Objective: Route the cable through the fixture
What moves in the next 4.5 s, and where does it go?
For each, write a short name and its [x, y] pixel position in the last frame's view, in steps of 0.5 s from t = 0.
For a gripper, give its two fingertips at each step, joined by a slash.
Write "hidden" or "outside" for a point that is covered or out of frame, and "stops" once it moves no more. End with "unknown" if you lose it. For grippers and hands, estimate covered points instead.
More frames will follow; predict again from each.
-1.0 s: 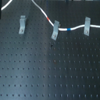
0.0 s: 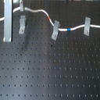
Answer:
white cable with colored bands: [49, 19] [49, 19] [49, 20] [48, 20] [48, 21] [48, 23] stops
robot gripper: [22, 11]/[23, 10] [20, 14]/[21, 12] [19, 17]/[21, 15] [19, 16]/[20, 15] [17, 16]/[19, 14] [15, 16]/[17, 15] [16, 21]/[17, 20] [16, 21]/[17, 20] [15, 20]/[17, 19] [15, 20]/[17, 18]

